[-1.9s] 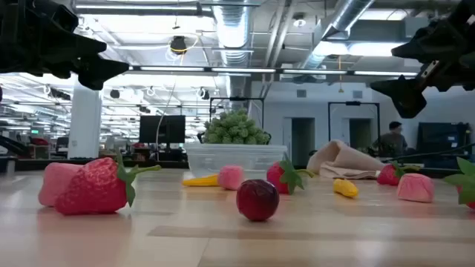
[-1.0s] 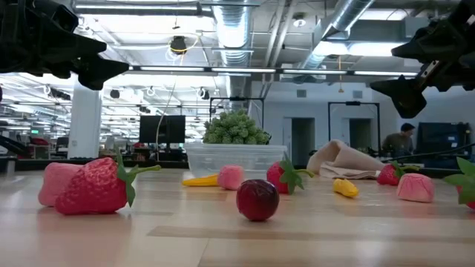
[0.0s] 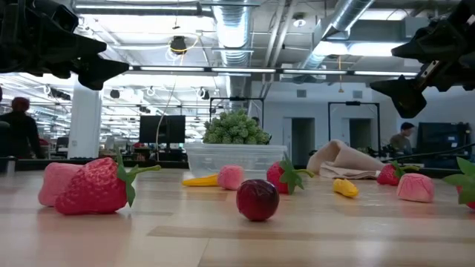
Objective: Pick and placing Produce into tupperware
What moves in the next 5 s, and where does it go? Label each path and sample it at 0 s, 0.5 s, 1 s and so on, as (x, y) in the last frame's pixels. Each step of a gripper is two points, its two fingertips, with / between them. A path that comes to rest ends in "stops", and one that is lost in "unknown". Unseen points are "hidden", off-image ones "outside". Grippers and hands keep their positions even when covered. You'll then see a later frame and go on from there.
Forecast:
robot's left gripper: (128, 68)/(105, 50) (128, 68)/(105, 50) (122, 7)/outside (125, 21)/outside (120, 2)/outside (121, 4)/outside (128, 34)/outside (129, 61)/(125, 24) (124, 11)/outside (113, 60)/(99, 25) (111, 67)/(106, 38)
robot's right gripper: (389, 57)/(371, 86) (389, 57)/(371, 86) (389, 57)/(371, 86) (385, 52)/(368, 81) (374, 20)/(363, 55) (369, 26)/(361, 60) (377, 7)/(364, 42) outside/(360, 4) outside (404, 42)/(406, 63) (423, 92)/(432, 113)

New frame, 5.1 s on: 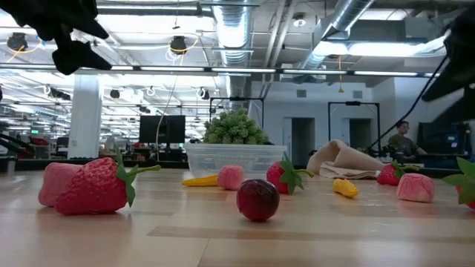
red toy strawberry: (392, 174) (392, 174) (392, 174) (392, 174) (392, 174) (392, 174) (393, 174) (390, 171) (364, 113) (331, 84) (294, 73)
robot's left gripper: (111, 66)/(107, 38) (112, 68)/(112, 39) (113, 76)/(114, 49) (113, 81)/(115, 55) (113, 81)/(115, 56) (113, 81)/(116, 56) (114, 81)/(118, 58) (115, 81)/(119, 59) (114, 83)/(117, 62) stops
robot's right gripper: (423, 105)/(434, 125) (422, 136)/(440, 153) (401, 155)/(409, 159) (390, 176)/(403, 179) (380, 182)/(396, 182) (384, 183)/(394, 183) (385, 182)/(393, 182) (378, 175)/(386, 177) (361, 125)/(367, 133) (316, 53)/(319, 66) (282, 69)/(287, 82)

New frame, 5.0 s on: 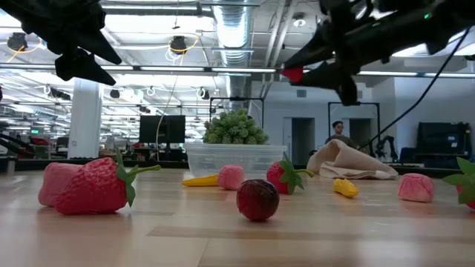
red toy strawberry: (294, 73) (267, 93) (247, 125) (237, 165) stops
robot's left gripper: (115, 83)/(119, 64) (116, 83)/(121, 64) (116, 82)/(122, 64) (116, 82)/(122, 65) (110, 113)/(107, 96) (105, 147)/(101, 135) (96, 158)/(85, 148) (104, 153)/(85, 151) (116, 159)/(99, 157) (122, 171)/(107, 171) (123, 175)/(113, 175)
robot's right gripper: (282, 69)/(287, 82) (255, 89)/(260, 101) (238, 123)/(245, 132) (241, 130)/(247, 136) (265, 40)/(268, 50) (338, 5)/(340, 15) outside/(351, 8) outside/(351, 9) stops

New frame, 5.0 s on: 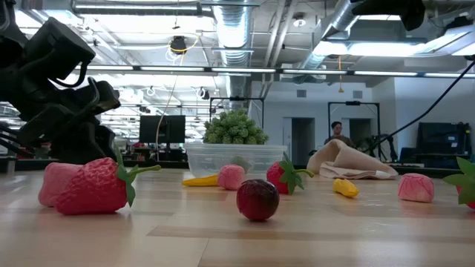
pink fruit piece: hidden hidden hidden (159, 126) (187, 107) (207, 111) (220, 129) (239, 156) (246, 167) stops
robot's left gripper: (123, 175)/(113, 175) (120, 175)/(115, 175) (133, 163)/(129, 161) (178, 111)/(176, 107) (200, 99)/(203, 95) (216, 119)/(219, 117) (215, 122)/(220, 120) (216, 120)/(222, 114) (187, 83)/(188, 74) (172, 74)/(172, 67) (172, 75)/(172, 70)
robot's right gripper: (350, 2)/(351, 12) (350, 4)/(352, 13) (350, 4)/(352, 13) (350, 4)/(352, 13) (350, 5)/(352, 14) (351, 7)/(353, 16) (351, 7)/(353, 16) (353, 6)/(354, 16) (451, 41)/(447, 55) outside outside

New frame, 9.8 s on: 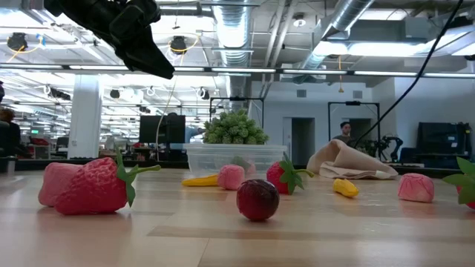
small dark round fruit: hidden hidden (438, 139) (404, 111) (371, 82) (342, 57) (321, 36) (297, 37) (281, 52) (269, 72) (262, 96)
robot's right gripper: outside outside (430, 134)/(441, 139) (389, 107)/(398, 114) (365, 83)/(372, 91) (332, 50)/(339, 57) (315, 35)/(323, 41) (291, 36)/(299, 41) (272, 53)/(279, 56) (267, 74)/(273, 76) (258, 109)/(263, 110)

